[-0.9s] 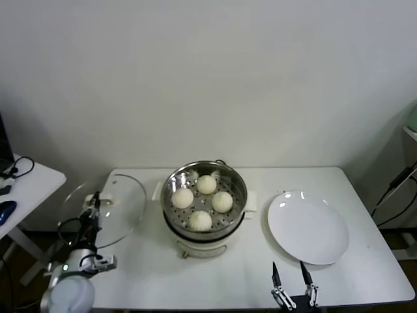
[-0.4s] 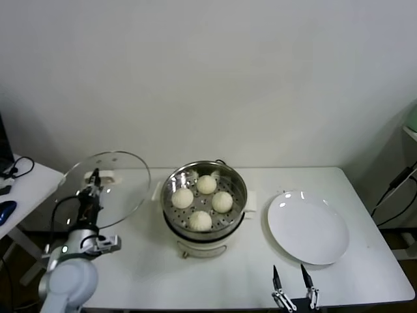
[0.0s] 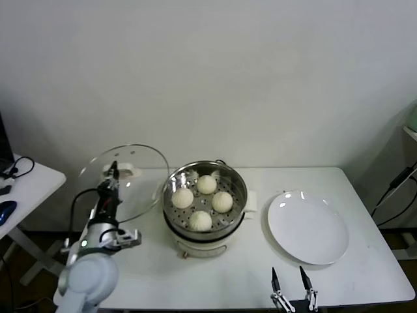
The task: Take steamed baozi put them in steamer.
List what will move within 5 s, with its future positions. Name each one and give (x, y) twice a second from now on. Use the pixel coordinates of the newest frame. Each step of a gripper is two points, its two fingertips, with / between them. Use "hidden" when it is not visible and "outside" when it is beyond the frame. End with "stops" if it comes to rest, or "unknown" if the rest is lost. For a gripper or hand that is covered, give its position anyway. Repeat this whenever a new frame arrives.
glass lid with white handle: (123, 184) (164, 186) (190, 189) (203, 193) (207, 195) stops
robot's left gripper: (109, 164)/(110, 165) (152, 165)/(152, 167) (182, 168)/(183, 169) (201, 169)/(201, 171) (205, 171)/(205, 173) (205, 173)/(205, 174) (204, 175)/(204, 176) stops

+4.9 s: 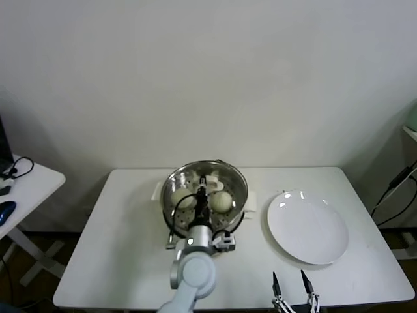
robot's left gripper: (202, 175)/(203, 177) (198, 172)/(199, 179) (196, 175)/(196, 177) (198, 175)/(198, 177) (199, 176)/(200, 177) (198, 175)/(198, 177) (196, 173)/(197, 181) (195, 176)/(196, 183) (189, 181)/(190, 188) (170, 185)/(178, 197) (126, 190)/(153, 202)

